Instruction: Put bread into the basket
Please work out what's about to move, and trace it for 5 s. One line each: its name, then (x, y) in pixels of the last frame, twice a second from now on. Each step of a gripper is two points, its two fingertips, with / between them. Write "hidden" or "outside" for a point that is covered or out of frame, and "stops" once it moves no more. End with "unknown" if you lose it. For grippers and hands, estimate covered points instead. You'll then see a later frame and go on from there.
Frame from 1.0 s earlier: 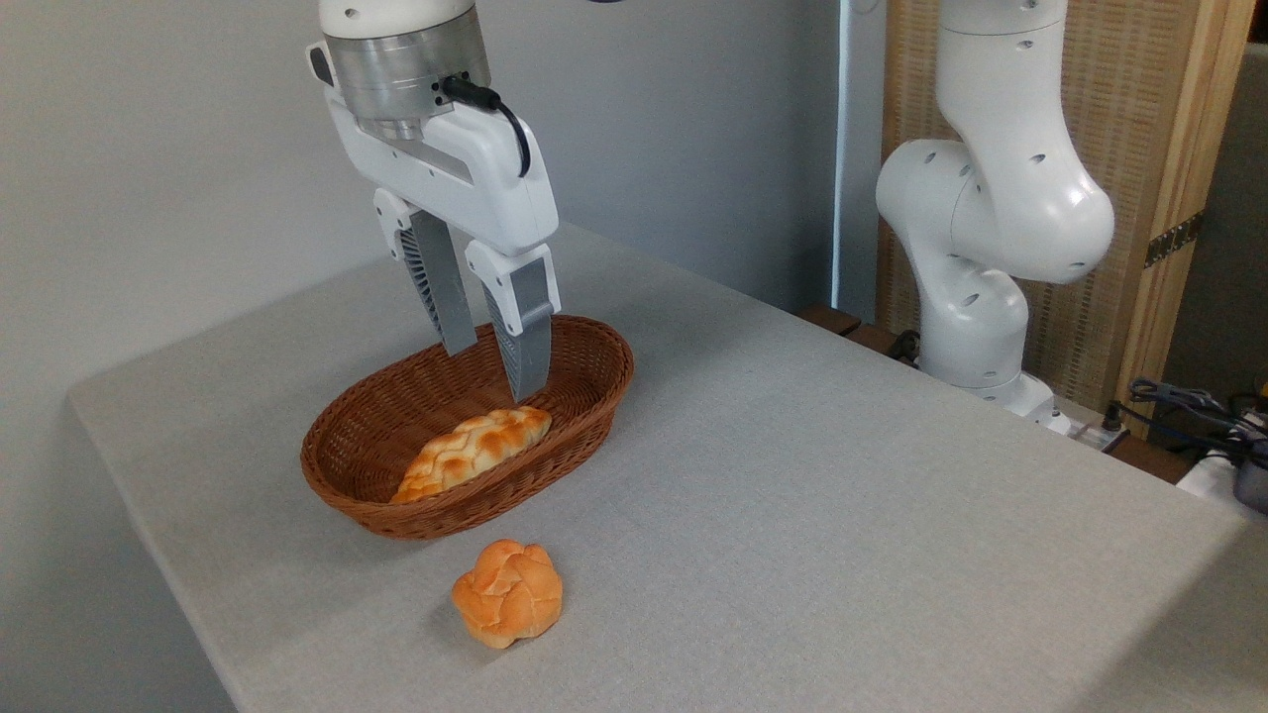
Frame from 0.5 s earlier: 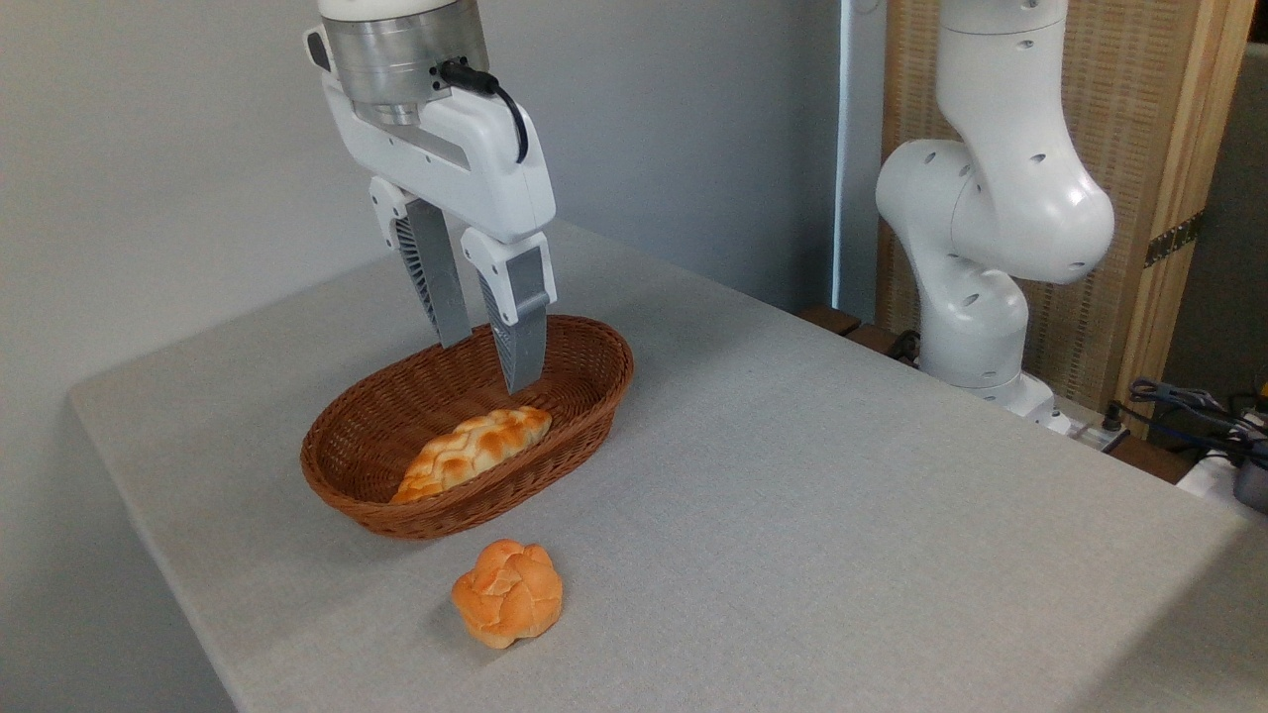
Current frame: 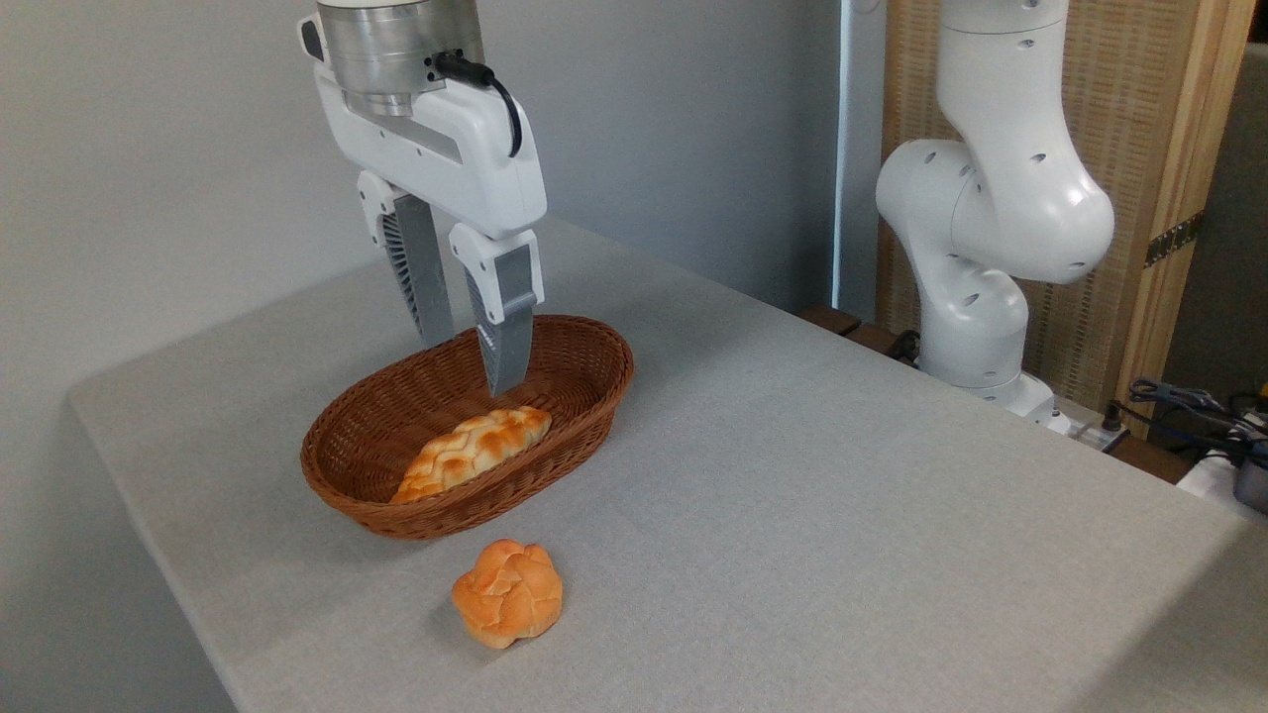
round knotted bread roll: (507, 592) (507, 592) (507, 592) (507, 592) (507, 592) (507, 592) (506, 592) (499, 572) (467, 443) (474, 361) (517, 353)
robot gripper with gray fingers: (438, 343)/(505, 392) (458, 408)/(535, 459) (479, 498)/(552, 552) (484, 530)/(553, 586) (478, 544)/(544, 604) (479, 549)/(539, 611) (487, 558)/(531, 604) (485, 539)/(521, 574) (454, 411)/(486, 443) (464, 335)/(487, 362) (511, 333)/(523, 355)

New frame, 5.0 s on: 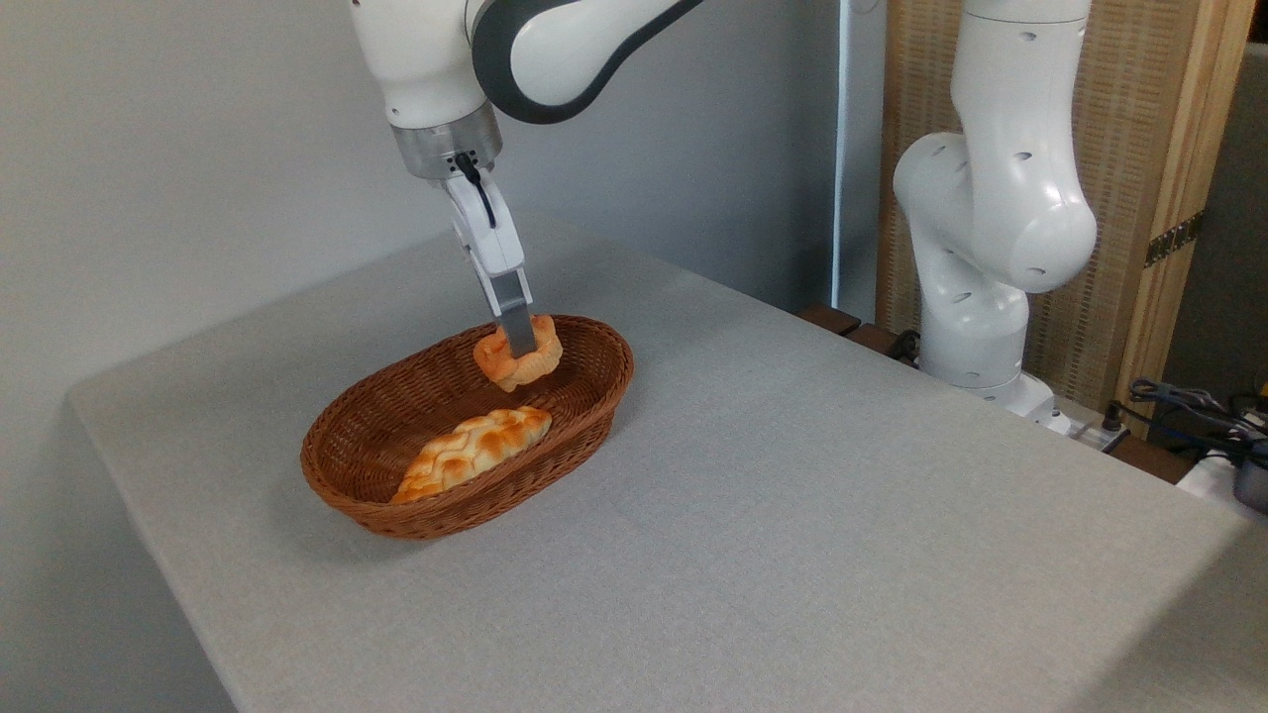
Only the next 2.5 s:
round knotted bread roll: (517, 353) (517, 380) stops
robot gripper with gray fingers: (511, 333)/(523, 355) (509, 321)/(525, 362) (430, 291)/(466, 337) (410, 286)/(465, 336) (424, 307)/(493, 356) (458, 309)/(525, 353)

